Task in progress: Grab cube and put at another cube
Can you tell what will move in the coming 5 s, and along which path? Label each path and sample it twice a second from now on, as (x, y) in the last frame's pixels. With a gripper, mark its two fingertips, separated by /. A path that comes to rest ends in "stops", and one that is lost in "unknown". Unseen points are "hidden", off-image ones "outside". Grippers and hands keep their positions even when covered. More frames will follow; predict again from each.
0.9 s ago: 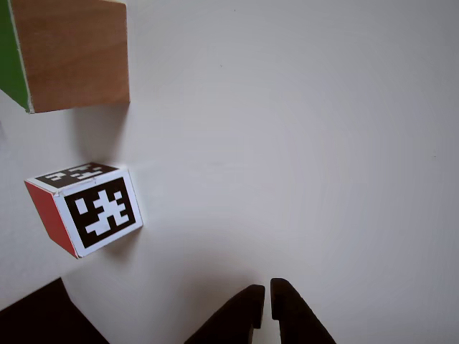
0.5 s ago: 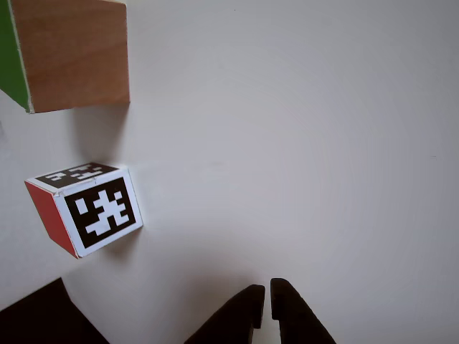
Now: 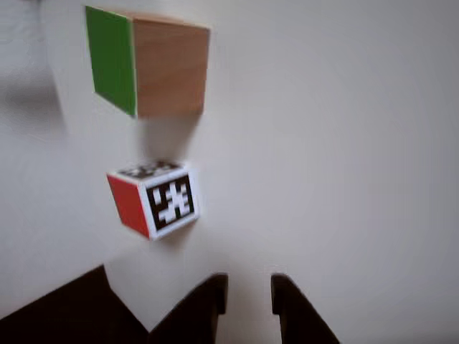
wooden cube with green face: (149, 62) (183, 131) (207, 188) (206, 243) (195, 299) (197, 312) (200, 312) (200, 312) (200, 312) (195, 300) (183, 272)
black two-finger gripper: (223, 274)/(276, 274) (133, 281)/(277, 275) (76, 286)/(277, 275) (80, 285)/(278, 275) (111, 278)/(279, 275) (124, 277)/(279, 275) (126, 277)/(279, 275) (126, 277)/(279, 275) (126, 277)/(279, 275) (117, 278)/(278, 274) (105, 279)/(277, 273)

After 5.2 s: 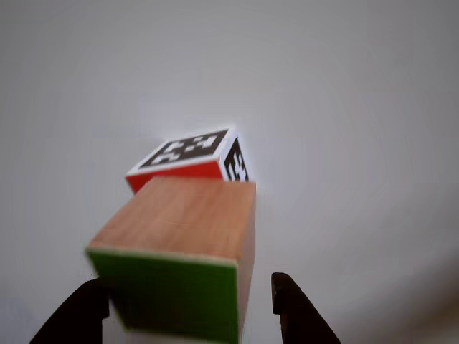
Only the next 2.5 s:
wooden cube with green face: (177, 259) (143, 219) (120, 212) (42, 224) (1, 231) (0, 236)
black two-finger gripper: (101, 279)/(276, 273) (117, 276)/(276, 275) (151, 275)/(275, 277) (226, 281)/(275, 278) (260, 286)/(275, 279) (260, 286)/(275, 279)

